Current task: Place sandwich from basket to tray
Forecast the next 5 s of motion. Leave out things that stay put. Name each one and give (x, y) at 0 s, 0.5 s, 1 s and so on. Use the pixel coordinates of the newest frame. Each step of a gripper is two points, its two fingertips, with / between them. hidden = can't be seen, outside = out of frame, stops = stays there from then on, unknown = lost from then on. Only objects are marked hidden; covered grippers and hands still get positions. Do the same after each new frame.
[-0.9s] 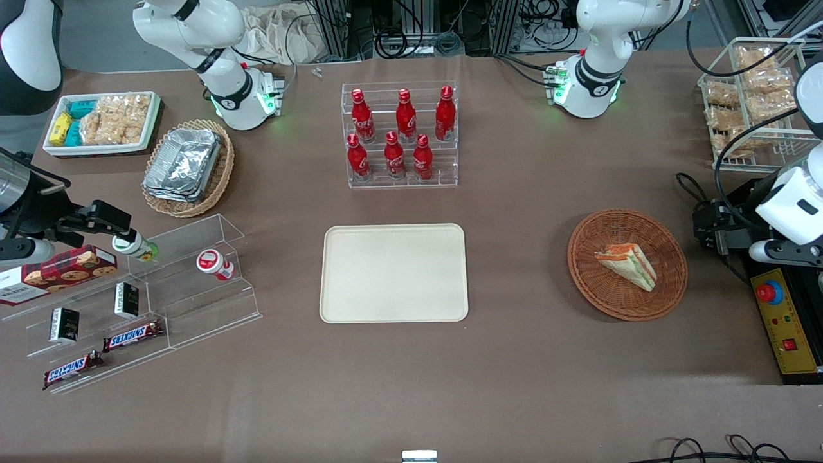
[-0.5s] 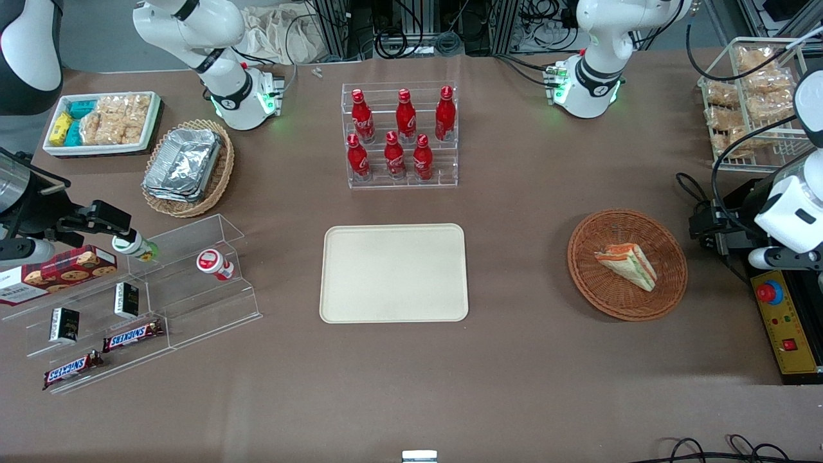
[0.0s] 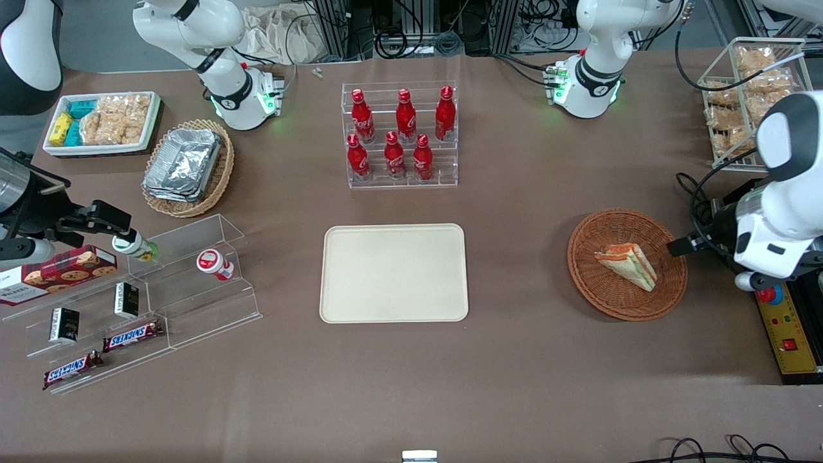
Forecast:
wrapped triangular sandwich: (628, 265) (628, 265) (628, 265) (628, 265) (633, 264) (644, 264) (654, 263) (625, 253) (567, 238) (481, 256) (455, 269)
gripper: (670, 252)/(709, 236) (647, 269)/(671, 242) (636, 276)/(654, 246) (626, 275)/(644, 246) (620, 272)/(637, 247) (627, 273)/(633, 263) (645, 267)/(648, 262) (661, 247)/(668, 243) (565, 226)/(572, 225) (483, 246)/(490, 246) (453, 259)/(459, 259)

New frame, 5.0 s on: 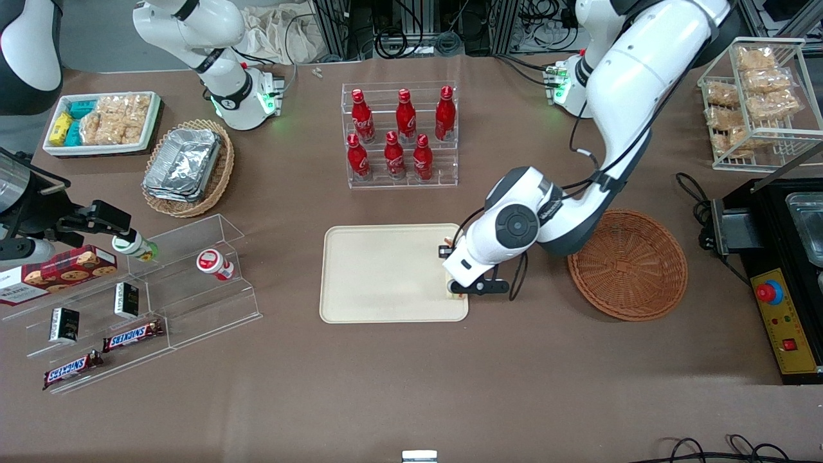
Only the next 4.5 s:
gripper: (453, 259)/(459, 259) (445, 263)/(452, 263) (436, 266)/(466, 265) (454, 279)/(491, 275) (526, 272)/(568, 265) (601, 257)/(648, 251) (660, 256)/(709, 251) (672, 254)/(722, 253) (656, 251)/(705, 250) unknown

